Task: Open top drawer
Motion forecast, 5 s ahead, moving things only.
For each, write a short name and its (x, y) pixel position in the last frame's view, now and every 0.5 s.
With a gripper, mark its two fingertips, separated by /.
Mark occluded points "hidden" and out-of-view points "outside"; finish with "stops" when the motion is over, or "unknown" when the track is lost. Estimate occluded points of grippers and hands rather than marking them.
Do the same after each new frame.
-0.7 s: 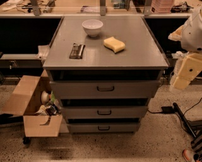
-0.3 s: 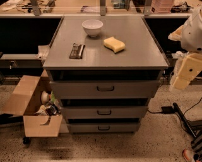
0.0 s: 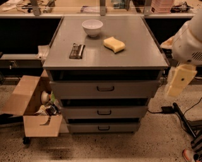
gray drawer with black handle: (105, 85) (105, 85) (105, 85) (105, 85) (105, 85) (105, 85) (105, 85) (105, 88) (105, 93) (106, 97) (106, 96)
robot gripper: (161, 46)/(169, 99) (142, 70)/(156, 117) (136, 78)/(151, 121) (136, 78)/(150, 117) (135, 78)/(149, 114) (131, 77)/(145, 109) (128, 78)/(140, 107) (130, 83)/(136, 101) (133, 91)/(136, 103) (135, 94)/(140, 108) (132, 82)/(146, 116)

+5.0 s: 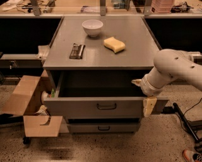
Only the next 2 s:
gray drawer with black handle: (106, 96) (106, 96) (106, 98) (106, 101) (106, 103)
robot gripper: (132, 82)/(146, 116) (133, 92)/(144, 118) (135, 97)/(145, 120) (138, 99)/(147, 122) (141, 102)/(150, 124)

